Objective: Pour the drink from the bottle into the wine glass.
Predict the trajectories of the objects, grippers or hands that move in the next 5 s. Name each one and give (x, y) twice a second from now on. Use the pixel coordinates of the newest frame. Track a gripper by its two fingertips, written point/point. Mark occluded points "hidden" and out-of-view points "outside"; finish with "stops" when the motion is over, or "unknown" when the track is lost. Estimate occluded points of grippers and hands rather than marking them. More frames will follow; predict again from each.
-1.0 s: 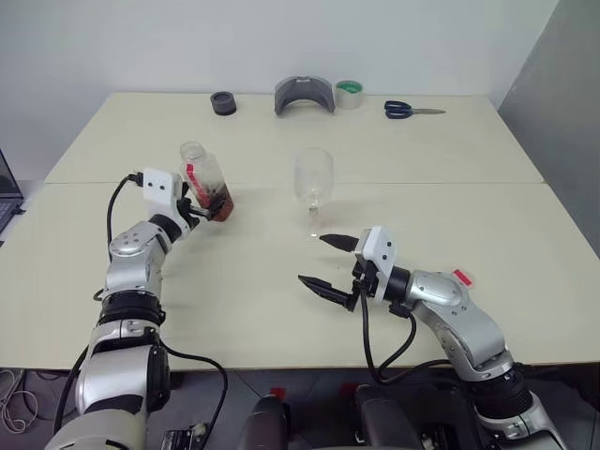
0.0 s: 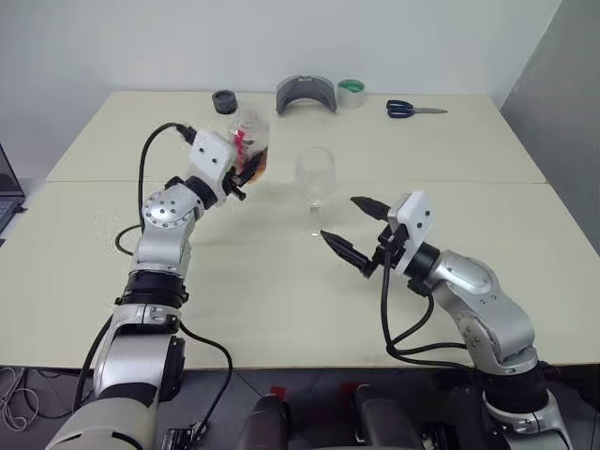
clear plastic bottle with red label: (247, 145) (273, 135) (278, 131) (278, 127) (276, 121) (272, 115) (273, 109) (276, 106) (277, 107) (284, 111) (275, 126)
left gripper: (263, 152)/(230, 142) (279, 150)/(266, 122) (275, 145)/(276, 115) (271, 138)/(276, 108) (267, 132)/(274, 102) (264, 126)/(272, 95) (263, 120)/(272, 89) (265, 116)/(274, 85) (267, 116)/(276, 86) (275, 122)/(279, 91) (272, 137)/(262, 113)
right gripper: (351, 198)/(320, 232) (371, 179)/(340, 212) (380, 177)/(352, 212) (379, 178)/(352, 214) (375, 181)/(349, 218) (371, 184)/(345, 222) (368, 186)/(341, 222) (367, 186)/(338, 221) (367, 186)/(338, 220) (363, 186)/(335, 221) (354, 190)/(327, 227)

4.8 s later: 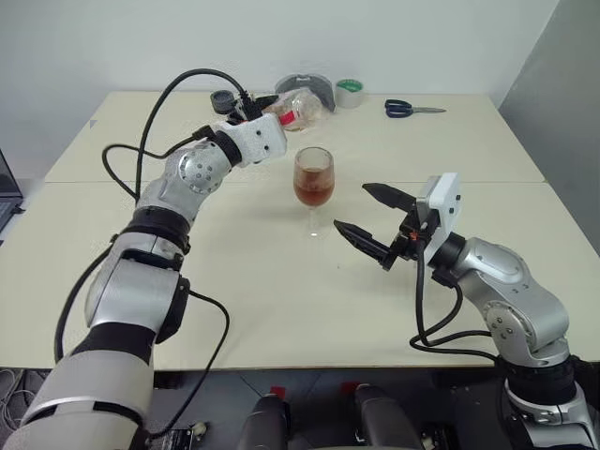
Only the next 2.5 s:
clear plastic bottle with red label: (291, 112) (251, 147) (212, 182) (196, 198) stops
left gripper: (284, 125)/(279, 96) (254, 156)/(237, 139) (225, 187)/(194, 182) (213, 207)/(175, 206) (213, 220)/(173, 218) (213, 233)/(171, 230)
right gripper: (362, 186)/(334, 221) (342, 197)/(316, 235) (322, 209)/(299, 249) (326, 214)/(302, 251) (354, 218)/(325, 244) (382, 222)/(348, 236)

